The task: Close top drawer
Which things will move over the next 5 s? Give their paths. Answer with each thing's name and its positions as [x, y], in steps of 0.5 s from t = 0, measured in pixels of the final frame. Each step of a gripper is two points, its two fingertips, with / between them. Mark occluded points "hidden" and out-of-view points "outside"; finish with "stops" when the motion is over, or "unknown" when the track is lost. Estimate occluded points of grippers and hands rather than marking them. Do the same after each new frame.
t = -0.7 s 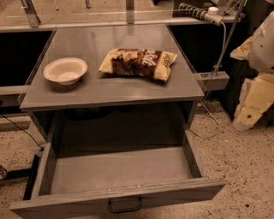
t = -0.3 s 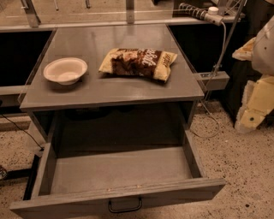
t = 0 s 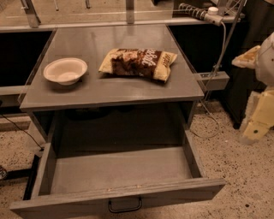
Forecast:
grey drawer with black handle: [119, 163] [119, 163] [119, 163] [119, 163] [119, 163] [119, 163] [119, 163] [119, 163] [119, 163] [119, 162] [118, 154]
robot gripper with yellow fingers: [232, 63]/[244, 142] [224, 95]/[236, 169] [219, 125]/[228, 181] [214, 154]/[219, 185] [209, 184]/[211, 189] [194, 194]/[195, 200] [178, 205]/[179, 210] [172, 202]/[173, 207] [172, 201]/[173, 206] [172, 199]/[176, 213] [175, 182]/[176, 217]

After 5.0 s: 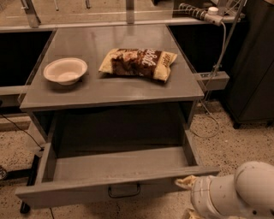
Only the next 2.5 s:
grey drawer with black handle: [118, 154] [117, 139] [117, 133] [116, 131] [116, 125] [116, 124]
robot gripper with yellow fingers: [175, 182]/[176, 217] [176, 155]/[173, 203] [172, 143]/[170, 173] [168, 141]/[167, 147] [171, 136]/[171, 139] [173, 136]/[173, 139]

